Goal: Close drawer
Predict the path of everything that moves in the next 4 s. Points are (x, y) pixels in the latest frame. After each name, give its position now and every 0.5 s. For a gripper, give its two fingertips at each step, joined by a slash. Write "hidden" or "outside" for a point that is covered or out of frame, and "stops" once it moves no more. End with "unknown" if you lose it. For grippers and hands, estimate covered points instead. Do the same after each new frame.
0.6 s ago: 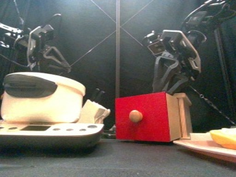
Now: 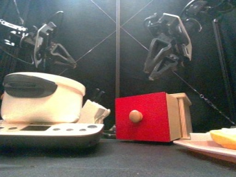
red wooden drawer with knob: (149, 117) (149, 117) (149, 117) (149, 117) (149, 117) (149, 117) (150, 116) (154, 116) (157, 117)
robot's left gripper: (78, 67)/(80, 59) (88, 69)/(89, 61) (85, 69)/(84, 59) (107, 83)/(109, 75) (119, 98)/(123, 90) (123, 103)/(129, 96) (129, 103)/(135, 96) (137, 101)/(143, 94) (142, 102)/(149, 96)
robot's right gripper: (149, 66)/(157, 76) (153, 68)/(160, 79) (155, 76)/(163, 85) (164, 91)/(174, 95) (166, 95)/(176, 97) (168, 101)/(178, 103) (167, 102)/(177, 104) stops

